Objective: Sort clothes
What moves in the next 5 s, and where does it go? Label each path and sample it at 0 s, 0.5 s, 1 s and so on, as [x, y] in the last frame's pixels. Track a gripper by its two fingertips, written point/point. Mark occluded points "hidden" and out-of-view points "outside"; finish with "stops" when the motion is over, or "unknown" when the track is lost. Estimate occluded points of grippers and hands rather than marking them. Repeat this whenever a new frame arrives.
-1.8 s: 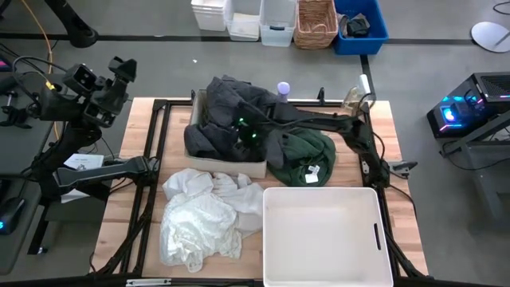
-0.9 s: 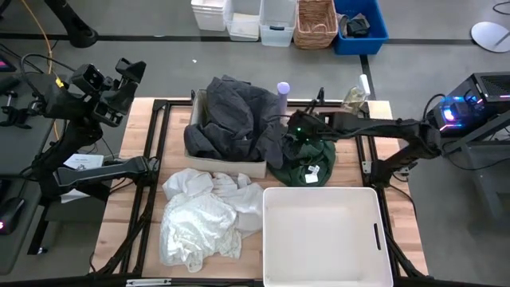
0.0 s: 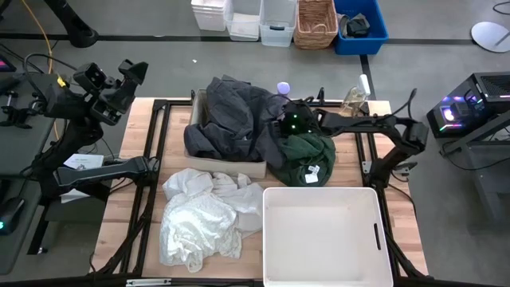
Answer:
dark gray garment: [234, 123] [225, 124] [222, 124] [221, 130] [219, 139] stops
dark green garment: [300, 153] [300, 153] [300, 153] [300, 153] [300, 153] [300, 153] [300, 153] [300, 153] [300, 154] [278, 149] [243, 142]
white shirt: [217, 203] [217, 204] [217, 204] [217, 207] [216, 213] stops
beige fabric bin: [229, 136] [224, 136] [224, 137] [223, 140] [220, 144] stops
robot's left gripper: [147, 64]/[137, 81] [147, 64]/[138, 81] [147, 64]/[138, 81] [147, 64]/[138, 81] [147, 64]/[138, 81] [152, 66]/[145, 83] [159, 68]/[152, 84] [161, 69]/[153, 84] [174, 68]/[167, 81] [170, 65]/[163, 79] [158, 59]/[149, 75]
robot's right gripper: [270, 128]/[270, 128] [255, 123]/[255, 123] [221, 132]/[221, 132] [225, 155]/[225, 155] [226, 171]/[226, 171] [220, 136]/[223, 133] [279, 136]/[287, 127] [295, 152]/[303, 146] [300, 160]/[307, 157] [287, 136]/[288, 136] [264, 66]/[265, 65]

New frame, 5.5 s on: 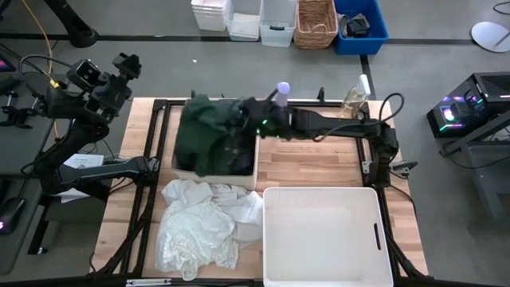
dark green garment: [208, 134] [217, 138] stops
off-white textured garment: [195, 238] [195, 238] [195, 238] [195, 238] [195, 238] [195, 238] [196, 238] [221, 209] [277, 175] [305, 225] [310, 245]
robot's left gripper: [136, 56]/[125, 75] [141, 58]/[132, 77] [150, 58]/[140, 75] [156, 62]/[147, 78] [208, 174]/[202, 185] [205, 210]/[202, 227] [204, 220]/[204, 222] [210, 183]/[209, 184] [254, 141]/[254, 143] [317, 202]/[316, 202] [315, 223]/[309, 233]
robot's right gripper: [228, 120]/[228, 120] [237, 144]/[238, 143] [225, 163]/[229, 160] [231, 149]/[238, 134] [285, 109]/[297, 93] [312, 97]/[327, 84] [314, 100]/[328, 86] [321, 98]/[335, 85] [341, 88]/[357, 80] stops

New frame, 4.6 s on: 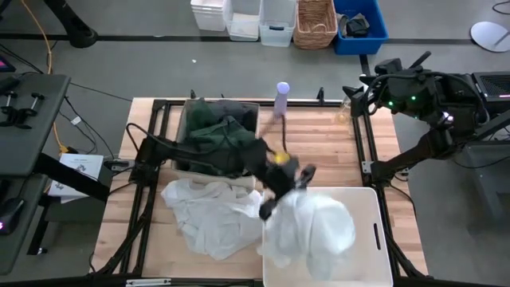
off-white textured garment: [308, 231] [310, 247] stops
white shirt: [216, 215] [216, 215] [216, 215] [217, 216] [217, 221] [231, 208] [272, 134] [296, 179] [320, 225] [322, 229] [322, 229]
robot's left gripper: [317, 213]/[316, 214] [315, 225]/[307, 237] [248, 212]/[239, 228] [225, 195]/[222, 209] [225, 209]/[222, 221] [230, 206]/[230, 207] [248, 140]/[248, 140] [313, 203]/[313, 205] [302, 212]/[290, 231] [217, 173]/[217, 175] [193, 157]/[193, 157]
robot's right gripper: [344, 88]/[359, 79] [341, 88]/[357, 81] [329, 94]/[344, 90] [323, 100]/[338, 94] [323, 101]/[337, 94] [326, 101]/[341, 92] [341, 92]/[355, 86] [342, 92]/[356, 86] [342, 92]/[356, 86] [339, 104]/[344, 100] [336, 152]/[336, 152]

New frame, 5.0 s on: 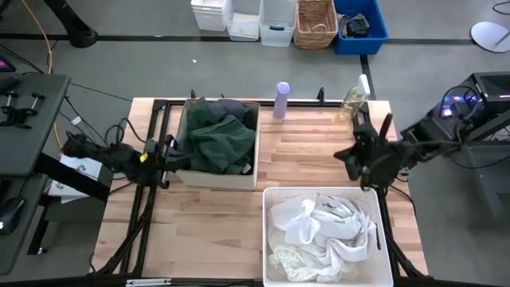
robot's right gripper: [335, 154]/[335, 154] [330, 162]/[330, 162] [323, 145]/[323, 145] [329, 158]/[329, 158] [322, 148]/[322, 148] [316, 159]/[316, 159] stops

